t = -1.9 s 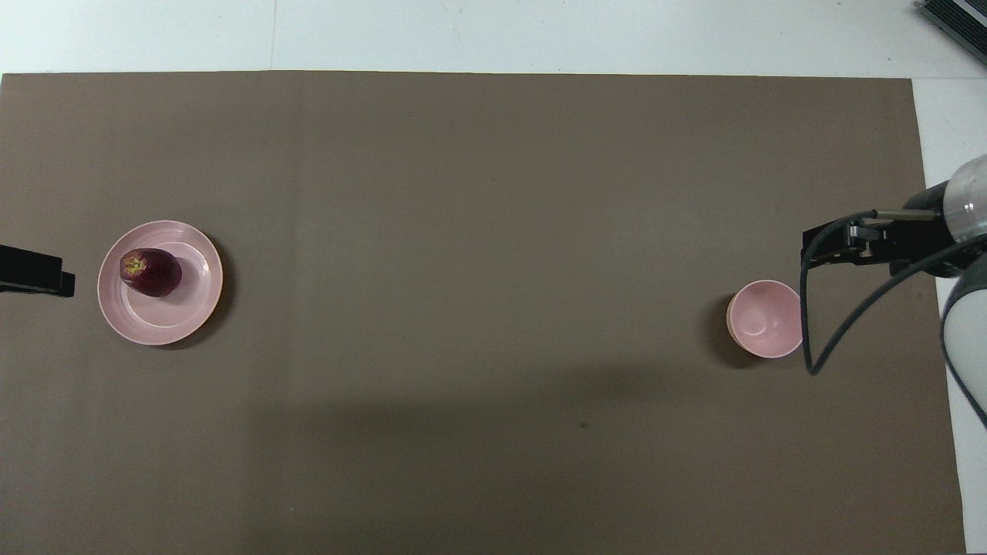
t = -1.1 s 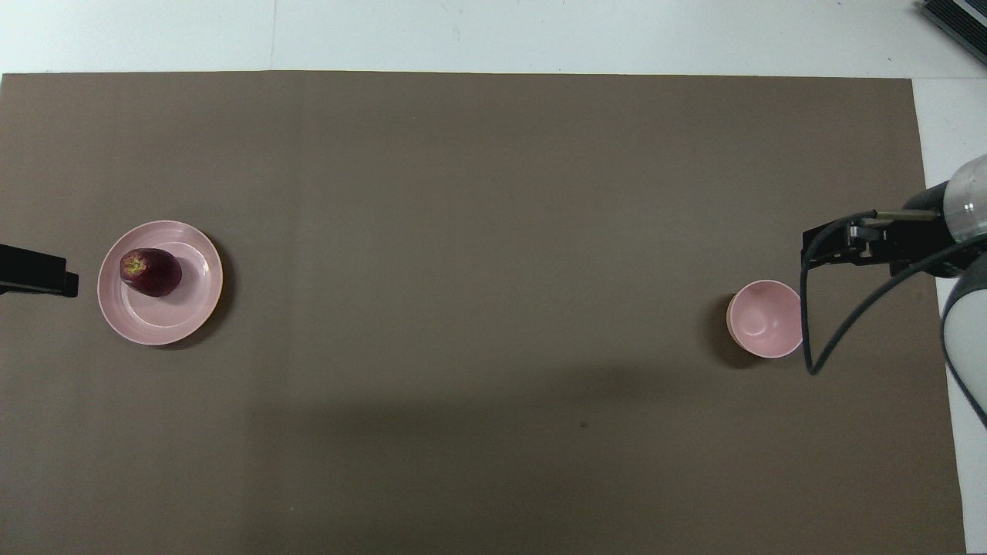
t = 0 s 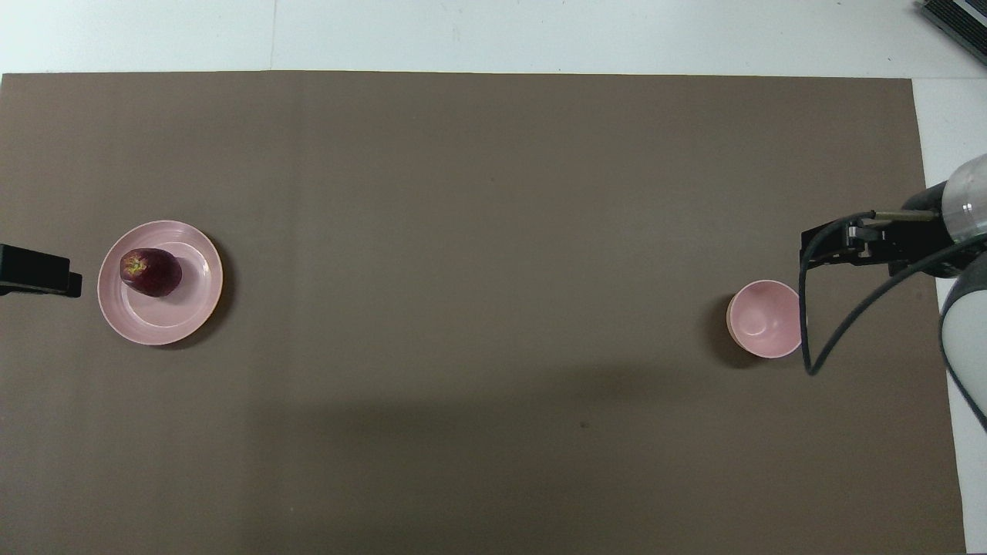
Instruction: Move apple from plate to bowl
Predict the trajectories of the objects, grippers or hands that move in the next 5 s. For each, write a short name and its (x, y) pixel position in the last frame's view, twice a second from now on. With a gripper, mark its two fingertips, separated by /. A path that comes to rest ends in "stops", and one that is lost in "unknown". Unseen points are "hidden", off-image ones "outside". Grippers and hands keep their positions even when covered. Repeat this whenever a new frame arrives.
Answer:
robot's left gripper: (69, 285)/outside (70, 285)/outside (69, 286)/outside (65, 265)/outside (65, 260)/outside (127, 258)/(64, 264) (154, 262)/(96, 272) (170, 266)/(115, 276) (175, 263)/(120, 273) (175, 281)/(133, 289) (168, 259)/(124, 265)
robot's right gripper: (891, 266)/(807, 259) (874, 269)/(793, 259) (846, 279)/(771, 261) (831, 284)/(758, 264) (812, 286)/(738, 267) (769, 292)/(693, 274) (727, 295)/(649, 283) (684, 317)/(603, 303) (679, 320)/(599, 303) (679, 320)/(599, 303) (658, 331)/(583, 303)

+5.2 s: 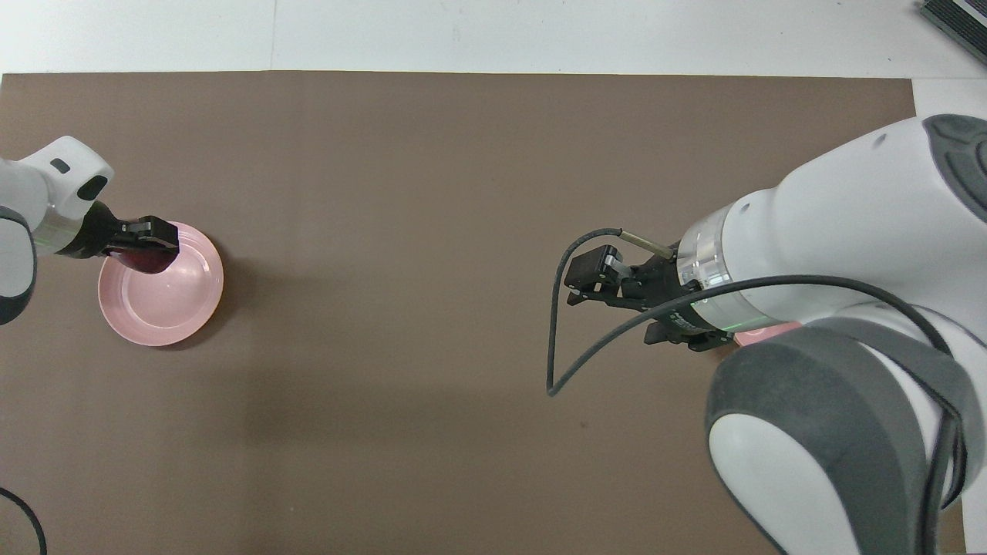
dark red apple: (146, 247) (163, 223) (207, 217) (267, 227) (328, 244) (375, 253) (398, 251) (408, 255) (407, 253) (413, 254) (459, 251)
robot's left gripper: (173, 245)/(128, 251) (174, 220)/(132, 237) (236, 203)/(205, 227) (277, 209)/(254, 236) (358, 225)/(329, 247) (404, 249)/(372, 264) (426, 243)/(392, 258) (439, 249)/(404, 263) (437, 247)/(403, 261) (436, 244)/(392, 263) (388, 268)/(340, 283)
robot's right gripper: (645, 332)/(575, 297) (572, 348)/(522, 284) (493, 344)/(471, 261) (476, 316)/(479, 231) (446, 285)/(460, 205) (415, 280)/(431, 199) (412, 288)/(424, 208) (406, 293)/(416, 214) (405, 287)/(410, 221) (408, 291)/(411, 227) (461, 286)/(461, 225)

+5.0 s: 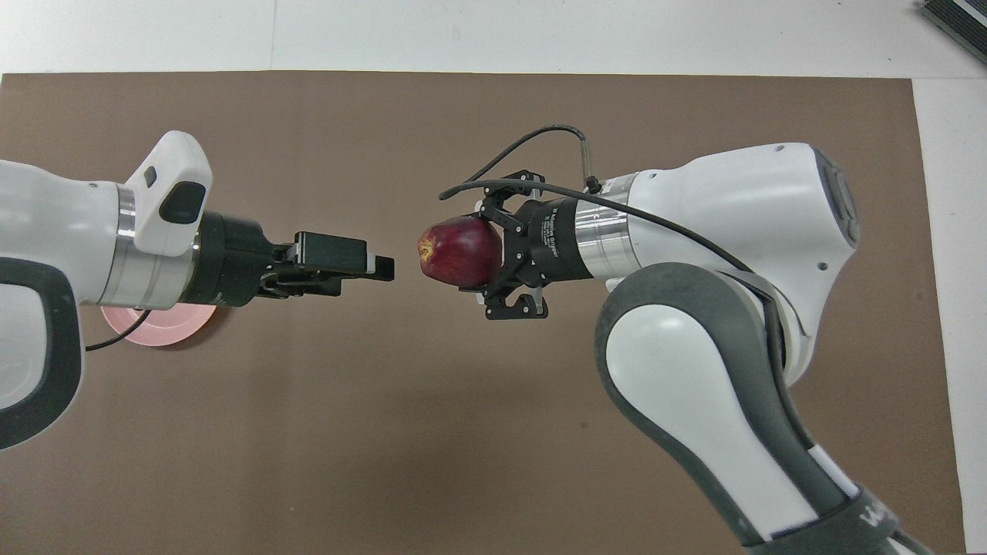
dark red apple: (460, 251) (536, 252) (652, 260) (727, 267) (767, 280) (771, 304) (770, 318) stops
robot's left gripper: (388, 268)/(339, 283) (248, 299)/(180, 308) (135, 274)/(51, 278) (88, 267)/outside (78, 268)/outside stops
robot's right gripper: (462, 286)/(462, 225) (548, 278)/(533, 219) (667, 275)/(631, 228) (750, 265)/(696, 239) (792, 271)/(739, 255) (791, 301)/(745, 284) (795, 319)/(753, 301) (828, 306)/(767, 285) (875, 288)/(802, 272) (937, 292)/(852, 272) (955, 298)/(866, 277)

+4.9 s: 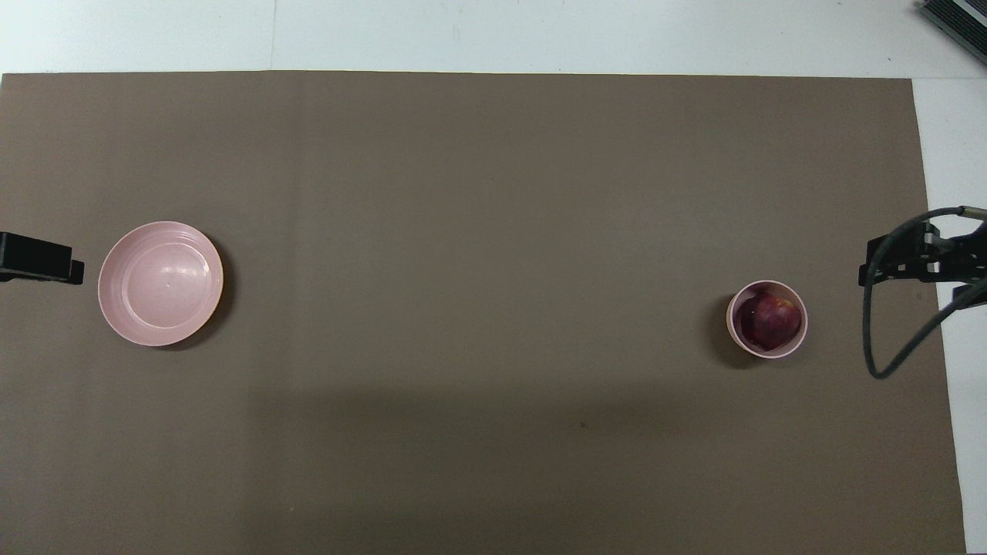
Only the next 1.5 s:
robot's right gripper: (955, 298)/(867, 277) (954, 283)/(866, 274) (945, 272)/(857, 265) (946, 272)/(857, 264)

